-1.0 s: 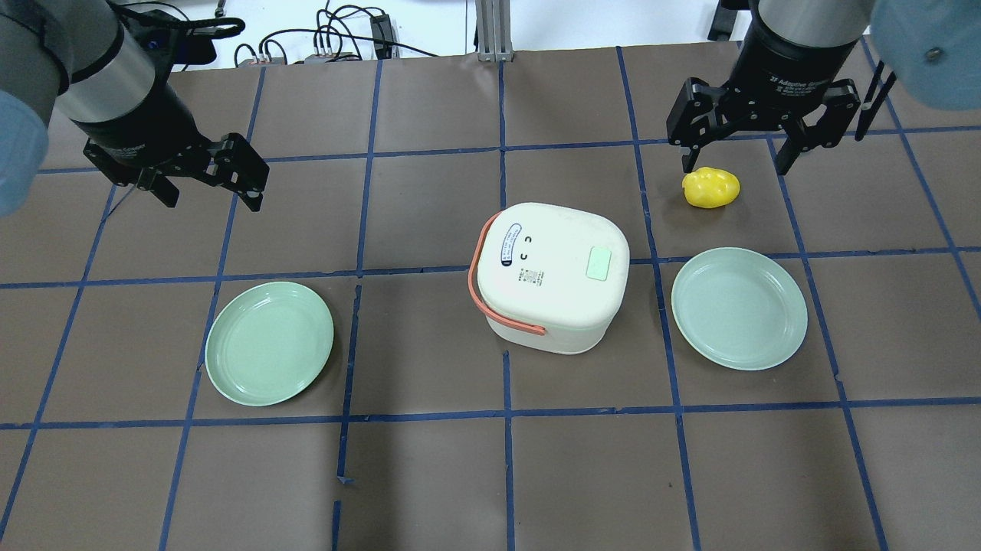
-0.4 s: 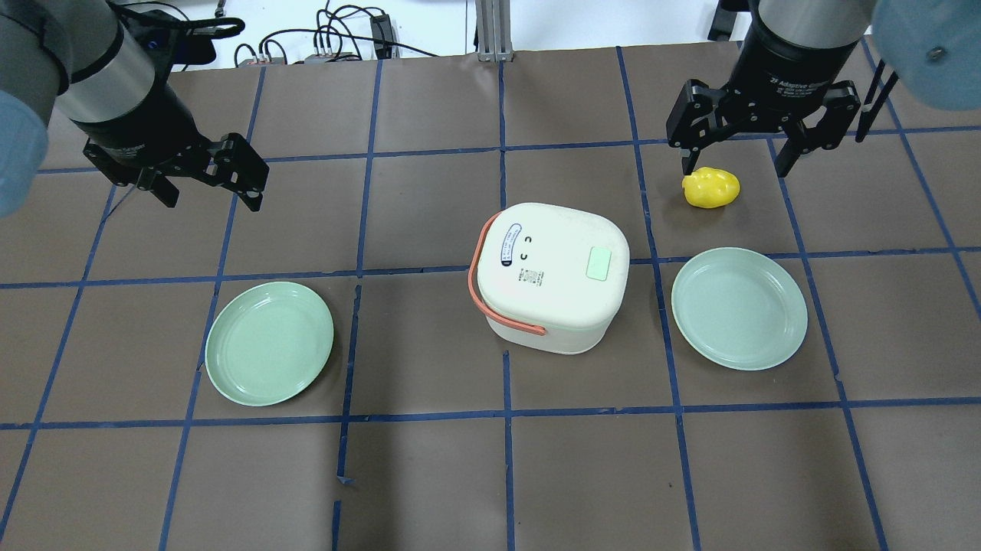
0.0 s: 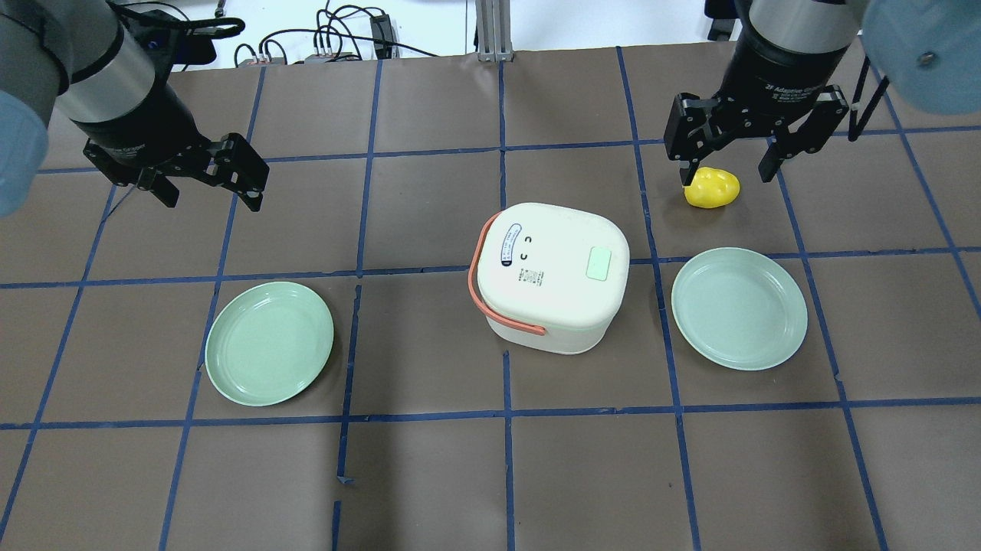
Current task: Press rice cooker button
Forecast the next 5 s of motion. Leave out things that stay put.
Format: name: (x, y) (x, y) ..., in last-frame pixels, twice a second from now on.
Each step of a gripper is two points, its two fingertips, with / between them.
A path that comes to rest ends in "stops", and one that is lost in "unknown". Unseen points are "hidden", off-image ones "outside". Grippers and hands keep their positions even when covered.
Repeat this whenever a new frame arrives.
robot's right gripper: (685, 177)/(765, 174) (685, 187)/(725, 186) (678, 225)/(678, 225) (634, 239)/(634, 239) (621, 250)/(621, 250) (610, 259)/(611, 259) (599, 259)/(599, 260) stops

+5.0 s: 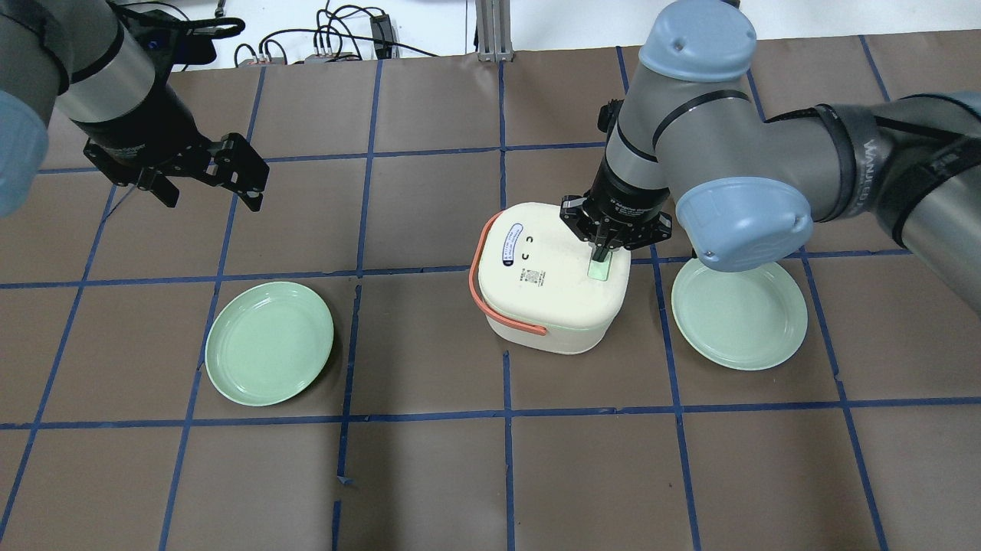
white rice cooker lid: (553, 265) (553, 265) (553, 264) (553, 253) (521, 223) (489, 213) stops
robot's right gripper: (599, 254)/(600, 254) (599, 255)/(599, 255) (596, 252)/(599, 253) (604, 219)/(615, 221) (668, 172)/(687, 173) (737, 137)/(805, 128) (706, 132)/(794, 122) (693, 148)/(779, 141) (690, 157)/(775, 151) stops

